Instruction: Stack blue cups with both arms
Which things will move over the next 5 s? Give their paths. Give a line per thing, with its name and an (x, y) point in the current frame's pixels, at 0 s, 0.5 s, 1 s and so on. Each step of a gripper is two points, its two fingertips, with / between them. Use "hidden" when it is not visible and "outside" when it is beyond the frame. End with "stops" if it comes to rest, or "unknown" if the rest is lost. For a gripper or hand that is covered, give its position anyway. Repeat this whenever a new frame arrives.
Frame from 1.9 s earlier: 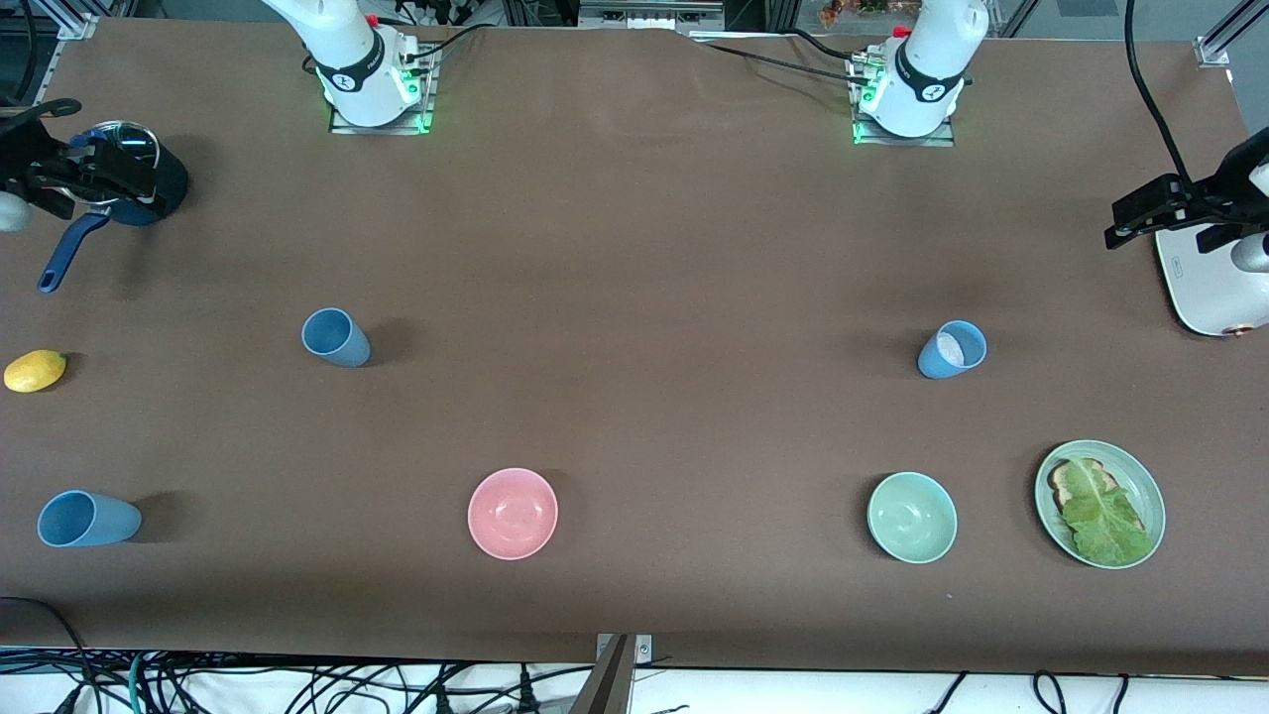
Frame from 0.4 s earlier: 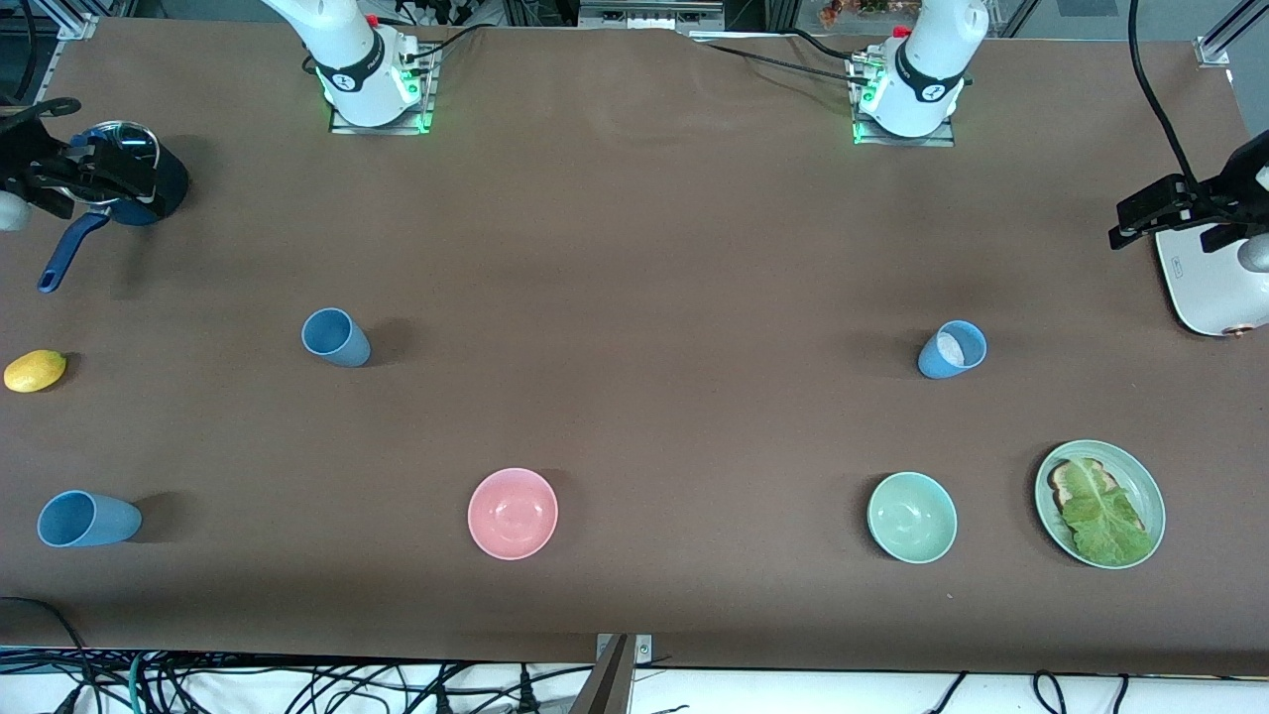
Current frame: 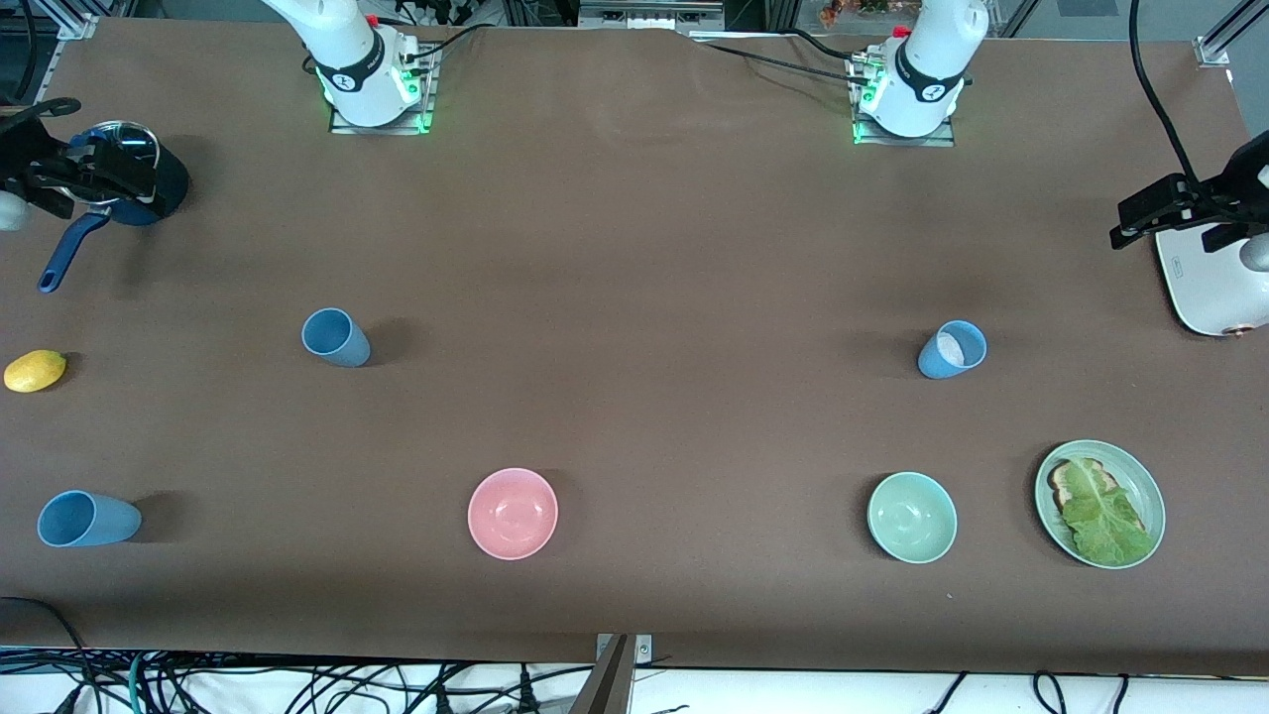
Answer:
robot's left gripper: (1115, 240)/(1200, 243) (1115, 240)/(1200, 243) (1115, 240)/(1200, 243) (1104, 273)/(1187, 276) (1058, 359)/(1132, 362) (1023, 407)/(1088, 409) (988, 411)/(1048, 412) (982, 392)/(1039, 393) (972, 379)/(1027, 381) (964, 372)/(1018, 375) (961, 376)/(1006, 378)
robot's right gripper: (74, 211)/(159, 210) (74, 211)/(159, 210) (74, 211)/(159, 210) (74, 211)/(159, 210) (74, 211)/(159, 210) (89, 214)/(171, 212) (147, 255)/(217, 251) (225, 277)/(257, 276) (248, 303)/(278, 302) (261, 322)/(288, 321) (267, 329)/(294, 328)

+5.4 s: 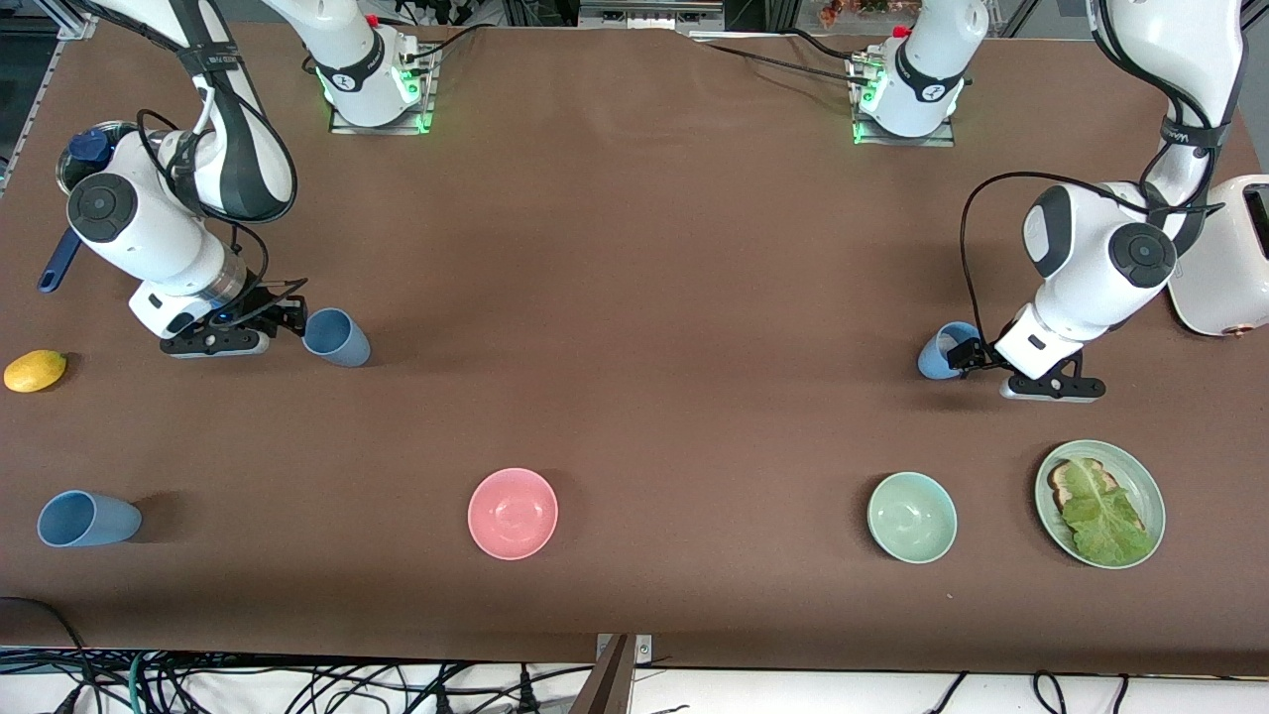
robot's left gripper: (959, 375)/(1015, 378) (968, 377)/(1025, 380) (960, 365)/(1015, 368) (955, 357)/(1009, 362) (970, 359)/(1027, 364) (959, 338)/(1014, 344) (957, 325)/(1012, 332) (952, 323)/(1005, 330) (943, 337)/(993, 343) (955, 342)/(973, 345) (963, 345)/(967, 345)
robot's right gripper: (273, 333)/(299, 332) (285, 338)/(311, 336) (294, 339)/(315, 338) stops

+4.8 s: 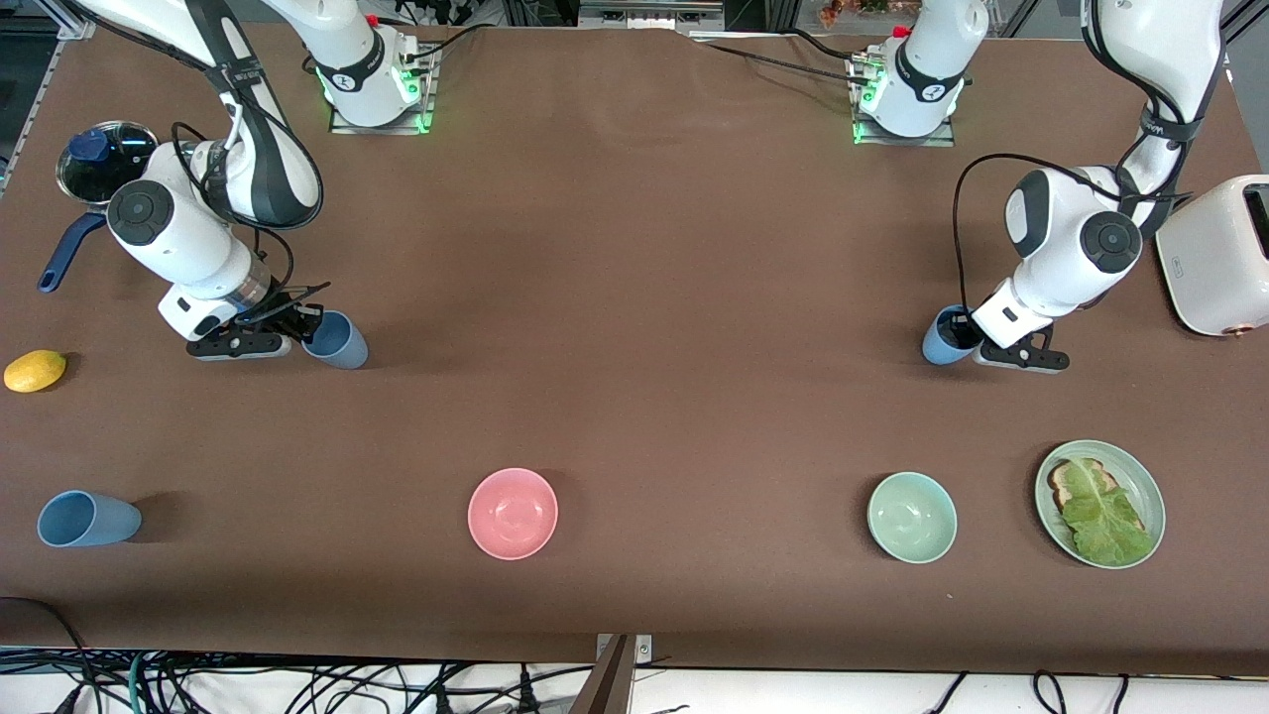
blue cup: (335, 339) (335, 339) (335, 339) (335, 339) (332, 344) (328, 345) (321, 345) (313, 343) (311, 345) (301, 341) (300, 334)
blue cup with white inside: (952, 335) (929, 342) (906, 349) (818, 334) (715, 305) (659, 287) (642, 300) (641, 309) stops
robot's left gripper: (963, 345)/(967, 345) (969, 350)/(972, 351) (940, 360)/(943, 360) (827, 339)/(831, 339) (725, 305)/(729, 304) (672, 282)/(675, 281) (660, 296)/(663, 295) (657, 306)/(660, 305) (648, 316)/(672, 306) (648, 318)/(678, 305) (649, 296)/(680, 283)
robot's right gripper: (303, 339)/(306, 339) (303, 339)/(306, 339) (303, 339)/(306, 339) (303, 340)/(306, 339) (300, 343)/(303, 343) (296, 346)/(299, 345) (287, 345)/(290, 345) (279, 345)/(282, 344) (276, 346)/(279, 346) (264, 343)/(268, 343) (255, 338)/(258, 337)

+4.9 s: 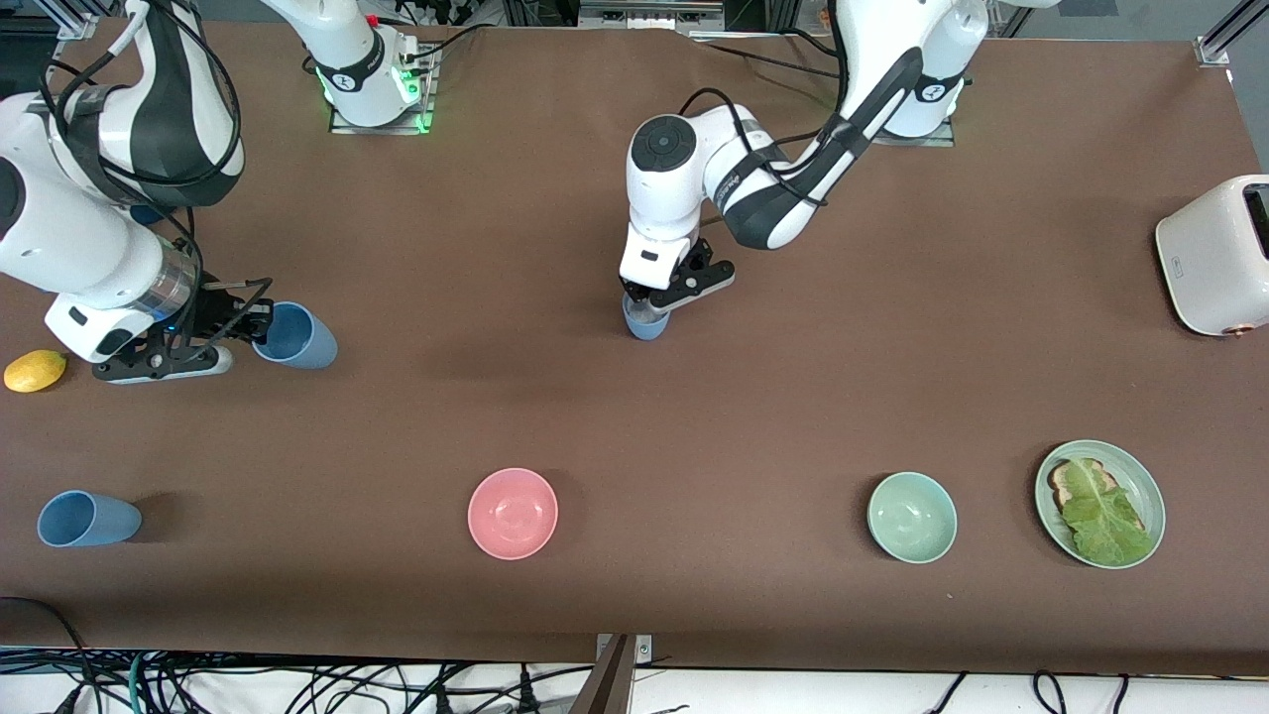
blue cup: (295, 335) (320, 328) (414, 312) (536, 289) (613, 281) (647, 262) (654, 269) (649, 274) (646, 279) (645, 284) (646, 290)
robot's left gripper: (649, 301)/(680, 287) (669, 298)/(702, 283) (770, 308)/(810, 295) (886, 331)/(953, 319) (999, 340)/(1074, 336) (1064, 334)/(1141, 340) (1110, 304)/(1191, 313) (1101, 297)/(1184, 306) (1099, 290)/(1184, 298) (1088, 278)/(1169, 286) (1075, 275)/(1156, 285)
robot's right gripper: (256, 339)/(260, 338) (281, 330)/(284, 330) (382, 310)/(385, 310) (504, 277)/(508, 277) (579, 273)/(582, 273) (617, 252)/(620, 253) (625, 261)/(628, 262) (618, 265)/(621, 265) (618, 268)/(621, 268) (615, 274)/(618, 275) (617, 278)/(620, 279)

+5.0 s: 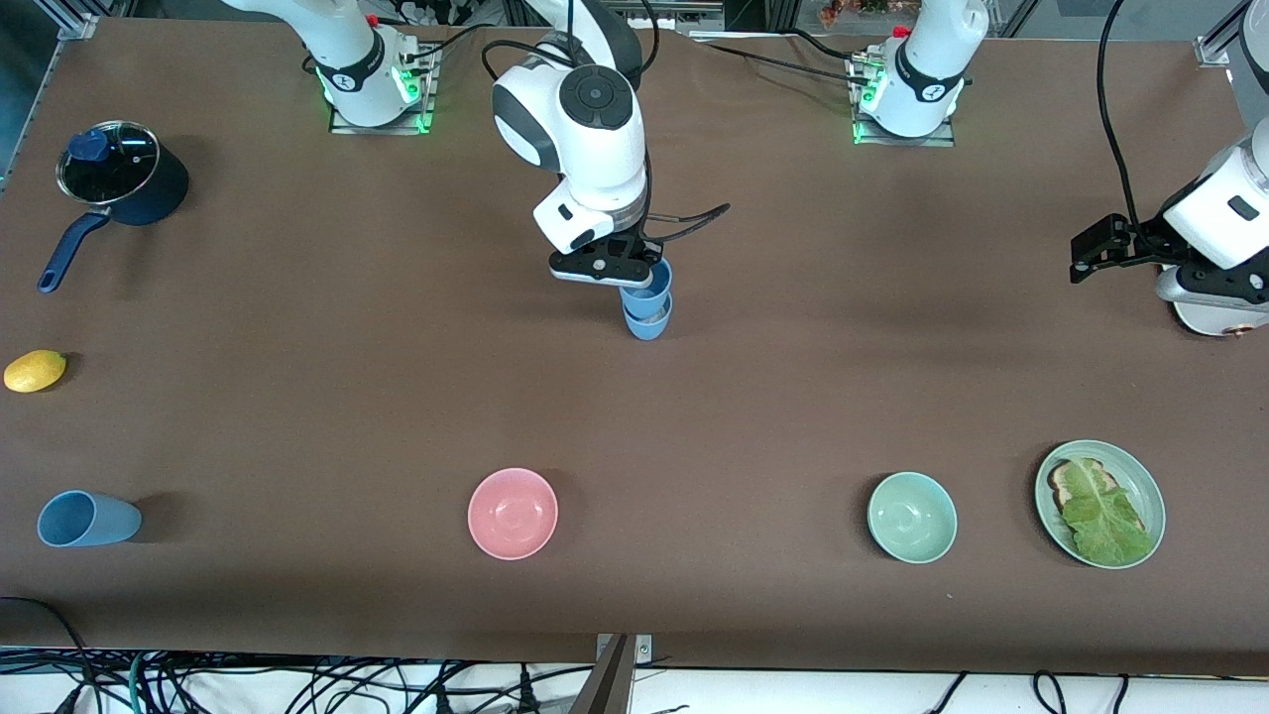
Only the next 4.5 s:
robot's left gripper: (1075, 275)/(1156, 285) (1085, 276)/(1167, 284) (1087, 276)/(1167, 284) (1082, 276)/(1163, 285) (1083, 276)/(1164, 285) (1079, 276)/(1158, 286) (1090, 275)/(1171, 285) (1102, 274)/(1185, 284) stops
robot's right gripper: (617, 278)/(620, 278) (594, 287)/(633, 293) (470, 275)/(539, 281) (250, 226)/(329, 224) (124, 213)/(204, 206) (113, 219)/(192, 214) (109, 237)/(190, 232) stops

